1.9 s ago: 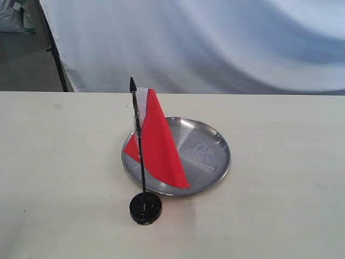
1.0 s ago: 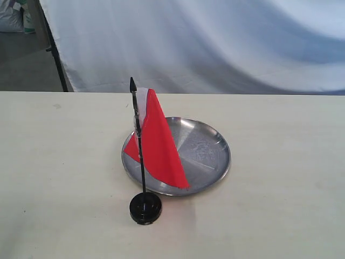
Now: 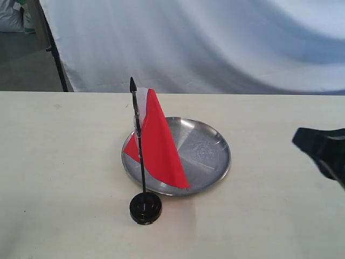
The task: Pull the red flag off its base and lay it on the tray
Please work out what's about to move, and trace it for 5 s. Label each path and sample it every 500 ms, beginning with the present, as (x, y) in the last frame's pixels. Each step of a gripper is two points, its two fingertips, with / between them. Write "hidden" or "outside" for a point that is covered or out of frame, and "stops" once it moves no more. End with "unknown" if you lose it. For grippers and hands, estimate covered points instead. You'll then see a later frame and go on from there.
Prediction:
red flag on black pole: (153, 141) (153, 141) (153, 141) (148, 137) (155, 130) (165, 103) (183, 97) (196, 124) (199, 138) stops
robot's right gripper: (297, 134)/(297, 134) (233, 137)/(233, 137) (172, 175)/(172, 175) (145, 182)/(155, 173) (138, 167)/(144, 164) (134, 119)/(136, 119) (169, 121)/(171, 121) (156, 128)/(176, 131) (167, 132)/(168, 132) (148, 116)/(148, 116) (218, 90)/(218, 90)

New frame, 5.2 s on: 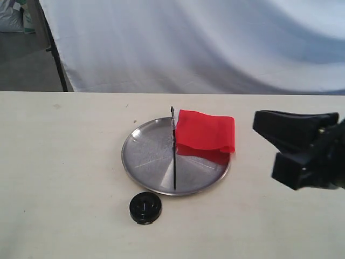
robot's right gripper: (259, 113)/(260, 113) (312, 181)/(312, 181) (336, 180)/(336, 180) (311, 221)/(311, 221) (321, 238)/(321, 238) (332, 233)/(332, 233) outside outside outside outside outside

